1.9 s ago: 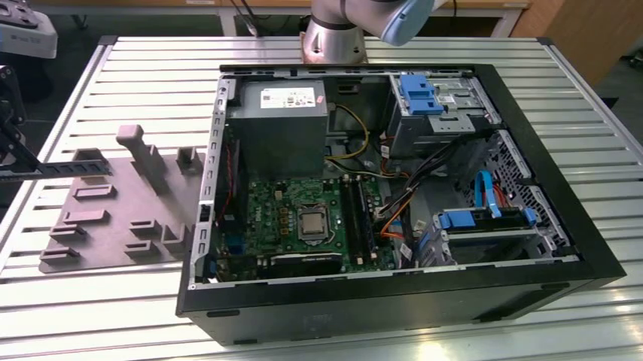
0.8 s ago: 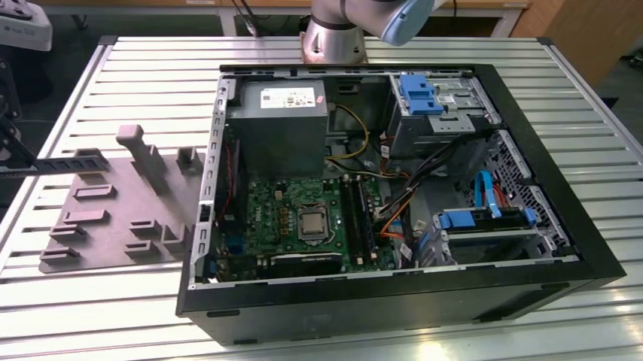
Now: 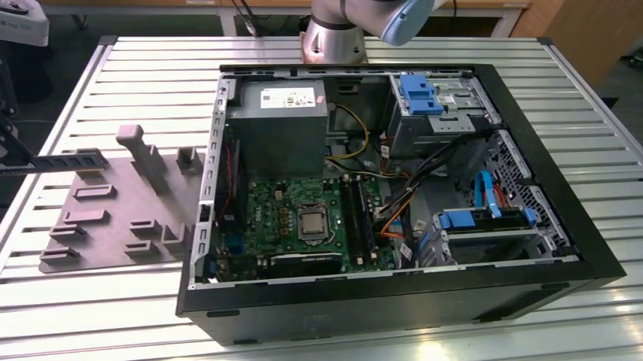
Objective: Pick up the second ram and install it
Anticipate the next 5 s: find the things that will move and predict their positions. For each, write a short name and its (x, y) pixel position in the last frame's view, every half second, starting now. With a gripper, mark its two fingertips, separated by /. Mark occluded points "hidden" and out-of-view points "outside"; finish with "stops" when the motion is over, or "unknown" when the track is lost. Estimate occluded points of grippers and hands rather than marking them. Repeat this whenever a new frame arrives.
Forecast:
RAM stick: (35, 164) (32, 162) (30, 160) (27, 158) (24, 156) (22, 154) (19, 152) (17, 150) (14, 148) (12, 146) (9, 142)
gripper: (21, 169)/(20, 170) (19, 167)/(19, 169) (17, 165)/(16, 167) (14, 163)/(14, 165) (11, 161)/(11, 162) (9, 159)/(8, 160) (6, 156)/(5, 158) (3, 154)/(3, 155) (1, 152)/(0, 154) outside outside

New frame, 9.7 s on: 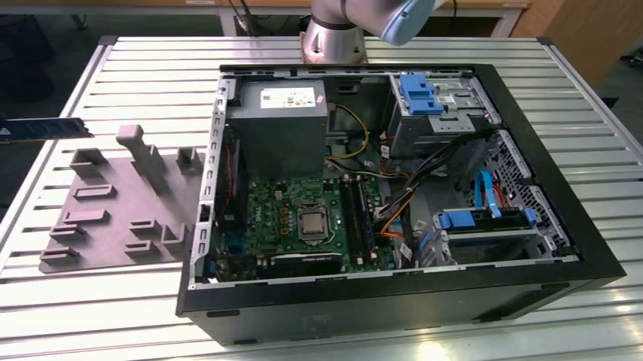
RAM stick: (12, 130) (15, 130) (18, 130) (21, 130) (24, 130) (28, 130) (31, 130) (34, 130) (38, 130) (42, 130) (46, 130)
gripper: outside outside (0, 135)/outside (4, 135)/(3, 136) (7, 134)/(6, 136) (10, 134)/(9, 136) (13, 134)/(13, 136) (17, 134)/(16, 135) (20, 134)/(20, 135) (25, 134)/(24, 135) (30, 134)/(29, 135)

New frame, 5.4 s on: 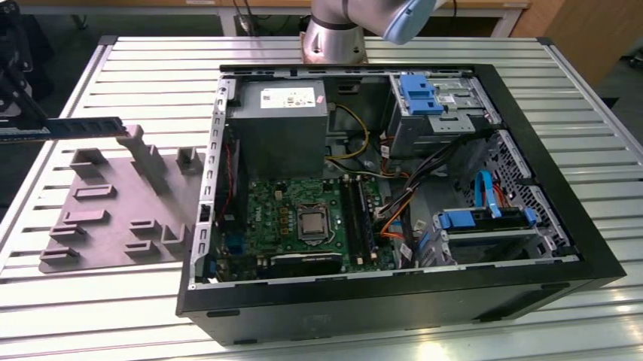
RAM stick: (49, 129) (54, 129) (58, 129) (63, 129) (67, 129) (72, 129) (76, 129) (80, 129) (84, 129) (87, 128) (92, 128)
gripper: (34, 133)/(33, 135) (39, 133)/(38, 135) (44, 133)/(44, 134) (49, 133)/(48, 134) (54, 133)/(53, 134) (58, 132)/(57, 134) (62, 132)/(61, 134) (65, 132)/(65, 134) (69, 132)/(68, 133) (74, 132)/(73, 133) (78, 132)/(78, 133)

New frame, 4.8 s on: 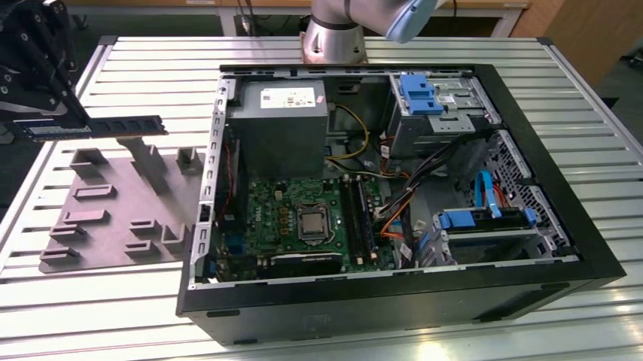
RAM stick: (89, 128) (95, 128) (99, 128) (103, 127) (107, 127) (111, 127) (114, 127) (117, 127) (121, 127) (125, 127) (129, 127)
gripper: (76, 132)/(76, 133) (81, 132)/(80, 133) (85, 131)/(84, 133) (89, 131)/(88, 133) (92, 131)/(91, 132) (96, 131)/(95, 132) (99, 131)/(99, 132) (103, 131)/(103, 132) (107, 131)/(107, 132) (111, 130)/(111, 132) (115, 130)/(115, 132)

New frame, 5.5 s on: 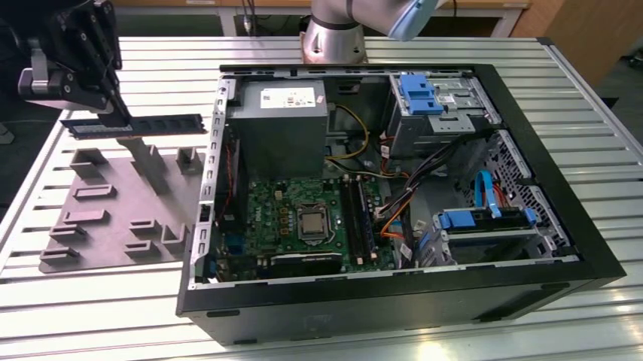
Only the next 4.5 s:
RAM stick: (134, 126) (137, 126) (141, 126) (143, 126) (145, 126) (147, 126) (149, 126) (152, 126) (155, 126) (158, 125)
gripper: (119, 130)/(119, 131) (123, 130)/(122, 131) (126, 130)/(125, 131) (129, 130)/(128, 131) (131, 130)/(131, 131) (133, 130)/(133, 131) (135, 130)/(135, 131) (138, 129)/(138, 131) (141, 129)/(141, 131) (144, 129)/(144, 130)

